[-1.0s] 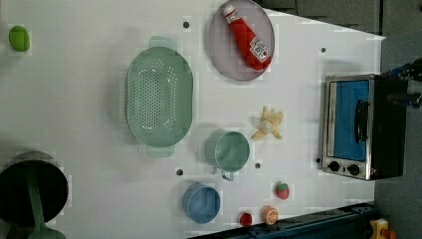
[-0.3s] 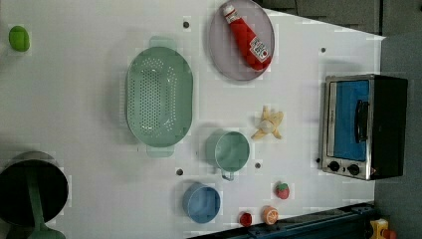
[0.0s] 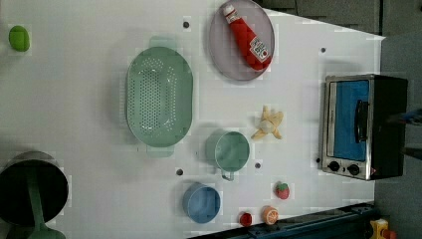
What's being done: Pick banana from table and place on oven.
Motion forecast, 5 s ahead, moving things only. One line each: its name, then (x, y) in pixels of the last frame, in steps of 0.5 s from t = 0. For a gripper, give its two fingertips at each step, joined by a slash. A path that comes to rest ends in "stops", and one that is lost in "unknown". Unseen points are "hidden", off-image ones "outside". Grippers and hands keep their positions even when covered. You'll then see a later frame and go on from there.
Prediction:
peeled plush banana: (268, 123) (268, 123) (268, 124) (269, 126) (271, 127) (276, 120) (289, 119) (263, 118) (237, 117) (233, 117) (233, 117)
robot gripper: (386, 119)/(402, 151) (314, 114)/(331, 138) (290, 115)/(306, 137) (270, 123)/(285, 141) (254, 129)/(266, 143) (262, 125)/(266, 130) (288, 124)/(292, 128) (347, 117)/(350, 122) (407, 110)/(409, 115) (405, 124)/(408, 129) (399, 131)/(405, 138)

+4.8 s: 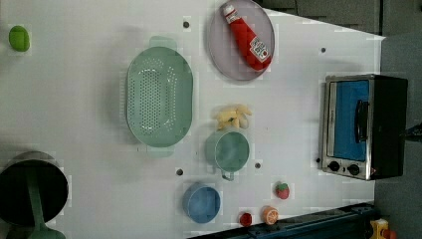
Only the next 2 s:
robot gripper: (400, 135)/(404, 138) (398, 126)/(407, 137) (413, 111)/(420, 131) outside outside

